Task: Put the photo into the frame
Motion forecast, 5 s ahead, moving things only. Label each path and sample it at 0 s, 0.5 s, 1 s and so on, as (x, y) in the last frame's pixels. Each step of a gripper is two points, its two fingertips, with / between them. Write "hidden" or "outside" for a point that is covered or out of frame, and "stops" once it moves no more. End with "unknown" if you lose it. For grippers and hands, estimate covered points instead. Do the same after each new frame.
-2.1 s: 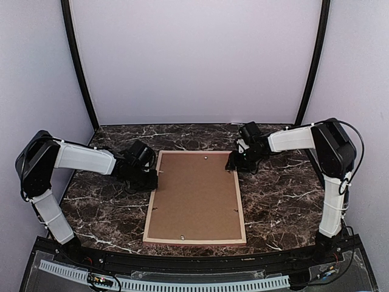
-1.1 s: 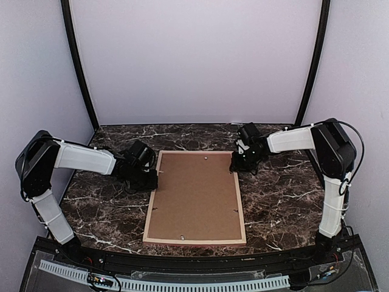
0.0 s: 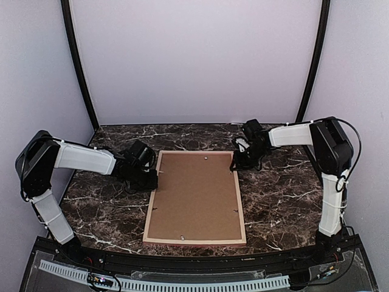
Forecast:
robot's left gripper: (154, 187)/(157, 187) (154, 187)/(157, 187) (154, 187)/(158, 187) (155, 188)/(158, 187) (155, 188)/(158, 187) (155, 189)/(163, 188) (149, 179)/(164, 176) (148, 177)/(162, 174) stops
robot's right gripper: (231, 171)/(236, 171) (231, 170)/(237, 171) (233, 171)/(238, 171) (233, 173)/(239, 172) (235, 173)/(241, 172) (231, 166)/(235, 166) (226, 162)/(234, 161) (227, 167)/(238, 167) (228, 165)/(235, 166) stops

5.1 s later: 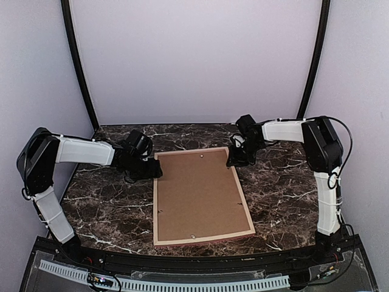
robot's left gripper: (147, 177)/(162, 174) (147, 177)/(162, 174) (146, 177)/(161, 174) (144, 178)/(160, 175) (144, 180)/(160, 177) (144, 181)/(160, 179) (144, 181)/(160, 179) (145, 177)/(161, 175) (148, 169)/(164, 169) stops
robot's right gripper: (227, 166)/(233, 167) (228, 165)/(232, 166) (227, 164)/(230, 165) (225, 163)/(231, 164) (225, 164)/(231, 165) (227, 164)/(231, 165) (227, 164)/(233, 165) (233, 173)/(242, 174) (234, 176)/(236, 175) (226, 168)/(228, 167) (220, 167)/(224, 164)

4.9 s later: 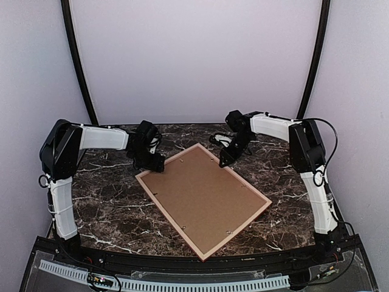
wooden picture frame: (202, 195) (205, 194) (208, 193) (211, 193) (215, 198) (215, 198) (215, 198) (214, 198) (214, 199) stops
robot's left gripper: (147, 167)/(163, 170) (154, 167)/(161, 167) (153, 176)/(158, 176) (155, 186)/(158, 185) (153, 204)/(159, 204) (151, 202)/(161, 202) (153, 200)/(162, 200) stops
robot's right gripper: (220, 167)/(224, 164) (220, 165)/(226, 162) (217, 161)/(224, 160) (208, 159)/(216, 157) (201, 163)/(209, 160) (197, 163)/(206, 159) (193, 165)/(201, 161) (193, 166)/(201, 161) (193, 165)/(200, 162) (195, 164)/(199, 162) (198, 162)/(205, 162)

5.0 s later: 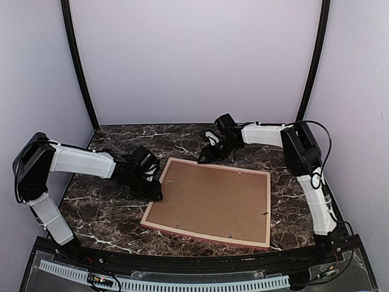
robot's right gripper: (198, 163)/(206, 162) (197, 166)/(205, 163) (196, 166)/(204, 163) (195, 165)/(203, 163) (195, 167)/(203, 163) (195, 165)/(202, 162) (199, 165)/(207, 163) (197, 167)/(205, 163) (195, 167)/(203, 162) (191, 169)/(199, 163) (197, 165)/(206, 161)

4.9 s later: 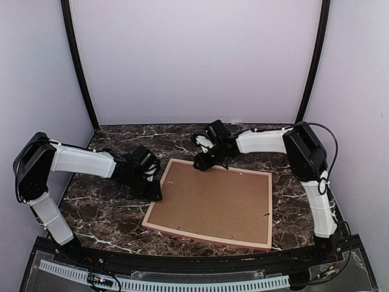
wooden picture frame: (214, 203) (217, 204) (218, 207) stops
robot's left gripper: (155, 199)/(162, 199) (157, 205)/(162, 205) (148, 204)/(158, 205) (152, 191)/(162, 192) (152, 195)/(163, 196) (152, 198)/(164, 199) (152, 201)/(163, 202) (157, 200)/(165, 201) (159, 200)/(165, 201) stops
robot's right gripper: (195, 167)/(204, 162) (223, 158)/(234, 156) (255, 193)/(267, 193) (261, 206)/(272, 207) (262, 209)/(273, 209) (264, 214)/(273, 214) (265, 217)/(273, 217) (268, 213)/(280, 213) (275, 221)/(285, 221) (275, 224)/(283, 224) (276, 219)/(282, 219)

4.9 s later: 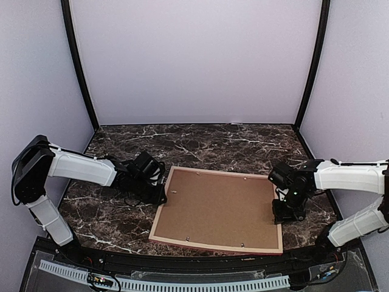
wooden picture frame: (219, 209) (219, 207) (219, 207) (219, 207) (219, 207) (219, 207) (219, 207) (218, 207) (217, 207) (210, 206) (208, 205)
robot's left gripper: (160, 200)/(165, 200) (161, 199)/(165, 199) (162, 199)/(165, 199) (162, 199)/(165, 199) (162, 199)/(165, 199) (162, 199)/(165, 199) (162, 199)/(165, 199) (160, 198)/(164, 199) (160, 198)/(164, 199) (153, 201)/(157, 201) (150, 210)/(156, 210)
robot's right gripper: (276, 222)/(282, 222) (274, 213)/(280, 214) (272, 208)/(281, 208) (269, 214)/(281, 215) (271, 216)/(278, 217) (272, 217)/(278, 218) (272, 217)/(278, 218) (270, 216)/(277, 217) (271, 216)/(277, 217) (264, 211)/(270, 211) (257, 199)/(267, 200)

